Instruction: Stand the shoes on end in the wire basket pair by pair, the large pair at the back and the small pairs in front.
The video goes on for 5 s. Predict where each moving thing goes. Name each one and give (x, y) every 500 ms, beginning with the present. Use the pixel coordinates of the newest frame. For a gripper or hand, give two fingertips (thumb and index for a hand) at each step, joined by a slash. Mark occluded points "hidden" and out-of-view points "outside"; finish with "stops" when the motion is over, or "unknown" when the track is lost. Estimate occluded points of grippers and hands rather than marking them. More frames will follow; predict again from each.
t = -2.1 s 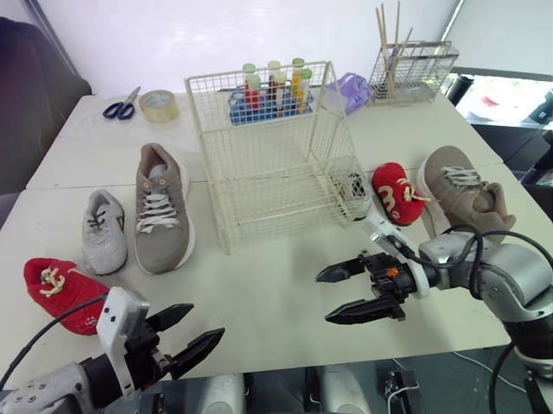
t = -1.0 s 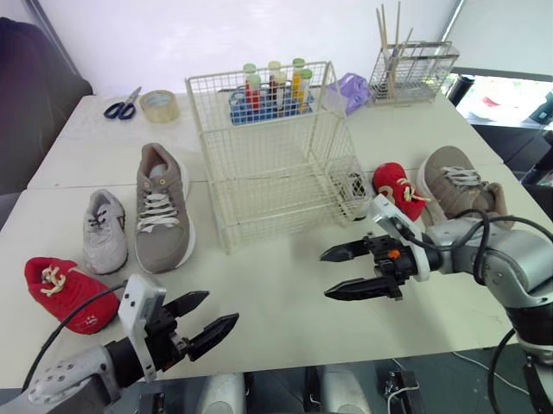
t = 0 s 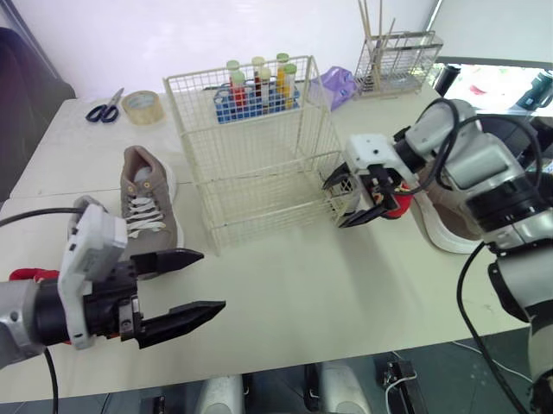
white wire basket: (257, 159) (257, 160) (259, 172) (247, 169) (247, 169) (247, 169) (252, 168) (257, 168) (253, 170) stops
left gripper: (204, 255)/(226, 303) (207, 250)/(231, 293) (205, 262)/(227, 302) (210, 256)/(231, 295) (209, 257)/(230, 296) (208, 259)/(227, 297) (238, 251)/(253, 296) (280, 241)/(291, 295) (284, 244)/(293, 297) (281, 246)/(291, 296) (276, 247)/(288, 295)
right gripper: (322, 187)/(338, 227) (326, 201)/(327, 209) (330, 227)/(330, 237) (301, 230)/(299, 239) (302, 228)/(301, 237) (304, 223)/(306, 242) (376, 194)/(362, 218) (475, 171)/(438, 190) (494, 221)/(452, 224) (490, 220)/(454, 220) (480, 207)/(453, 205)
human hand: outside outside outside outside outside outside outside outside (539, 160)/(526, 165) (544, 152)/(534, 154) (550, 141)/(543, 141)

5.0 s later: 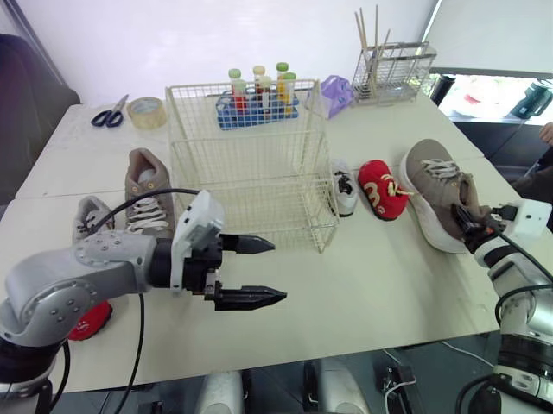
white wire basket: (251, 171) (250, 171) (239, 171) (245, 166) (243, 166) (243, 166) (249, 165) stops
large grey sneaker: (446, 196) (433, 162) (385, 13) (297, 157) (276, 219) (283, 229) (293, 204) (296, 140) (299, 127) (301, 124) (297, 96)
large grey sneaker: (153, 215) (152, 215) (140, 218) (144, 215) (142, 215) (143, 214) (149, 211) stops
small white sneaker: (94, 239) (93, 240) (81, 247) (85, 241) (84, 241) (84, 241) (90, 237) stops
left gripper: (276, 247)/(288, 295) (255, 228)/(266, 271) (216, 180)/(228, 216) (132, 177)/(145, 210) (197, 204)/(189, 252) (228, 239)/(224, 300) (236, 241)/(245, 268) (256, 206)/(268, 219) (264, 196)/(275, 208) (264, 193)/(276, 209) (253, 182)/(271, 211)
right gripper: (480, 207)/(453, 205) (471, 162)/(455, 171) (449, 0)/(419, 34) (355, 84)/(366, 112) (322, 145)/(336, 170) (327, 154)/(345, 184) (363, 76)/(386, 145) (364, 107)/(367, 126) (348, 131)/(344, 139) (330, 137)/(326, 149) (318, 113)/(311, 123)
human hand: (550, 141)/(543, 141) (543, 142)/(533, 142) (533, 131)/(522, 131) (535, 135)/(523, 135) (532, 135)/(522, 135) (527, 138)/(517, 138) (527, 144)/(516, 145) outside outside outside outside

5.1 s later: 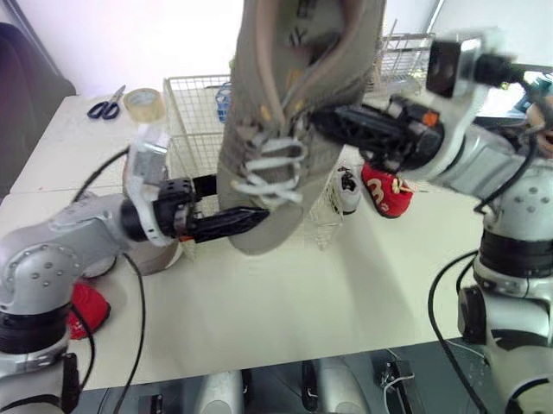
large grey sneaker: (296, 91) (305, 22) (291, 31) (274, 58) (269, 79) (263, 87) (267, 93) (271, 99) stops
large grey sneaker: (151, 210) (143, 212) stops
small white sneaker: (92, 235) (85, 240) stops
left gripper: (251, 179)/(270, 211) (196, 170)/(213, 207) (185, 171)/(203, 207) (186, 174)/(205, 208) (192, 175)/(211, 208) (191, 171)/(212, 204) (176, 160)/(199, 191) (161, 149)/(186, 179) (86, 183)/(113, 197) (48, 212)/(69, 212) (124, 189)/(130, 191)
right gripper: (315, 108)/(308, 118) (330, 18)/(322, 23) (314, 19)/(305, 32) (294, 46)/(284, 67) (289, 76)/(280, 95) (293, 74)/(285, 99) (331, 54)/(318, 88) (368, 35)/(351, 77) (332, 100)/(337, 152) (279, 176)/(309, 234) (274, 181)/(305, 240)

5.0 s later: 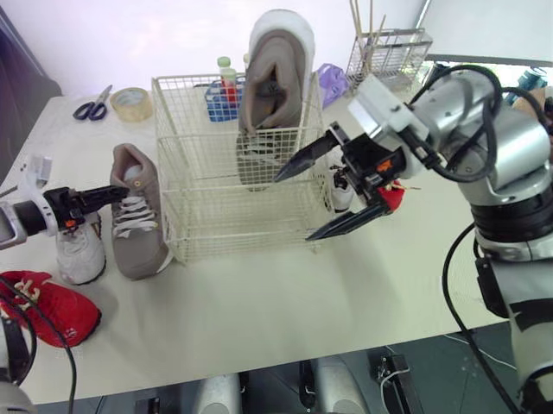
white wire basket: (244, 166) (245, 166) (247, 169) (247, 173) (249, 175) (256, 173) (262, 172) (264, 170) (260, 169) stops
large grey sneaker: (274, 102) (276, 102) (277, 106) (274, 110) (276, 114) (284, 112) (293, 111) (297, 109) stops
large grey sneaker: (140, 212) (143, 211) (149, 213) (154, 216) (151, 219) (111, 141) (71, 64) (92, 18) (203, 22) (216, 57) (213, 84)
small white sneaker: (339, 183) (340, 183) (340, 185) (340, 186) (340, 189) (345, 190) stops
small white sneaker: (81, 241) (88, 236) (95, 236) (99, 237) (99, 241) (99, 241) (98, 240) (96, 240) (91, 241) (89, 241) (93, 239)
left gripper: (124, 189)/(130, 191) (135, 191)/(143, 191) (145, 195)/(153, 196) (151, 198)/(158, 199) (145, 205)/(153, 204) outside outside outside (166, 0)/(185, 0) (179, 26)/(207, 34) (176, 64)/(215, 90)
right gripper: (274, 181)/(305, 240) (300, 172)/(328, 232) (292, 133)/(303, 194) (286, 120)/(286, 178) (277, 174)/(270, 211) (298, 177)/(289, 212) (319, 180)/(307, 213) (341, 178)/(328, 209) (365, 168)/(350, 198) (367, 161)/(352, 191) (361, 161)/(347, 190)

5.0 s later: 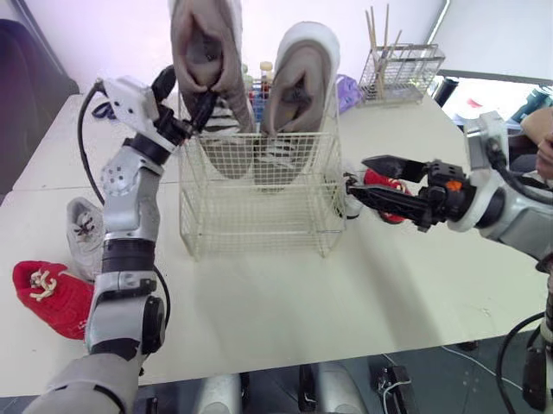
white wire basket: (260, 168) (257, 169) (256, 170) (263, 169) (256, 171) (254, 170) (252, 170) (250, 170) (249, 169) stops
large grey sneaker: (296, 107) (292, 108) (292, 109) (298, 109) (290, 110) (288, 110) (286, 110) (285, 110) (284, 108) stops
large grey sneaker: (213, 84) (211, 103) (210, 105) (216, 105) (210, 109) (207, 109) (204, 109) (201, 109) (199, 107) (197, 106) (193, 105)
small white sneaker: (348, 190) (345, 190) (343, 190) (350, 189) (344, 189) (343, 188) (343, 186) (348, 161) (363, 101) (334, 190) (314, 231)
small white sneaker: (93, 239) (90, 241) (91, 243) (97, 239) (95, 244) (93, 245) (91, 247) (90, 248) (89, 248) stops
left gripper: (176, 64)/(215, 90) (167, 75)/(210, 101) (124, 99)/(165, 119) (192, 211)/(222, 245) (248, 262)/(277, 304) (249, 261)/(279, 299) (249, 259)/(281, 295) (246, 256)/(278, 289) (238, 251)/(268, 282) (220, 241)/(247, 272) (216, 223)/(235, 262)
right gripper: (361, 161)/(347, 190) (358, 164)/(343, 191) (352, 166)/(340, 192) (391, 191)/(367, 209) (375, 210)/(345, 223) (365, 202)/(340, 211) (355, 195)/(335, 200) (359, 166)/(345, 172) (382, 106)/(375, 119) (363, 158)/(363, 201) (331, 198)/(352, 228)

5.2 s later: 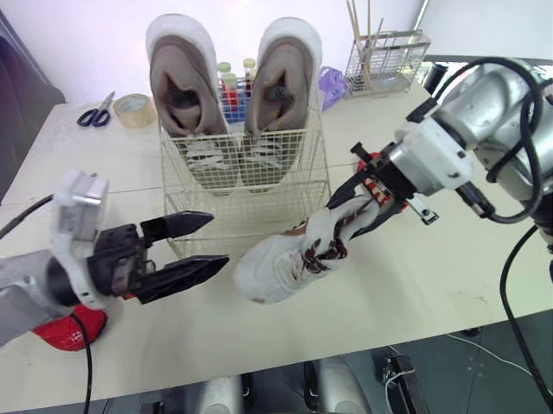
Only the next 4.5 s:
white wire basket: (245, 167) (247, 168) (248, 168) (253, 168) (257, 168) (255, 168) (254, 168) (250, 169) stops
large grey sneaker: (280, 104) (283, 104) (285, 104) (289, 106) (293, 106) (292, 106) (291, 106) (287, 106) stops
large grey sneaker: (192, 104) (195, 104) (197, 104) (204, 105) (208, 105) (207, 105) (206, 105) (199, 105) stops
small white sneaker: (307, 247) (294, 260) (285, 250) (246, 177) (251, 168) (255, 173) (265, 162) (320, 73) (303, 126) (290, 158)
small white sneaker: (84, 249) (86, 248) (87, 248) (92, 245) (95, 243) (94, 243) (93, 243) (88, 247) stops
left gripper: (214, 216)/(230, 258) (255, 246)/(265, 297) (256, 257)/(265, 279) (232, 211)/(244, 217) (237, 205)/(251, 211) (240, 206)/(257, 216) (235, 203)/(257, 220) (199, 184)/(231, 200) (215, 198)/(243, 225) (217, 200)/(245, 226)
right gripper: (318, 214)/(347, 239) (302, 225)/(335, 245) (286, 189)/(327, 242) (321, 167)/(331, 187) (286, 168)/(284, 182) (281, 169)/(276, 183) (284, 159)/(276, 173) (341, 67)/(332, 81) (318, 120)/(311, 137) (306, 146)/(301, 161)

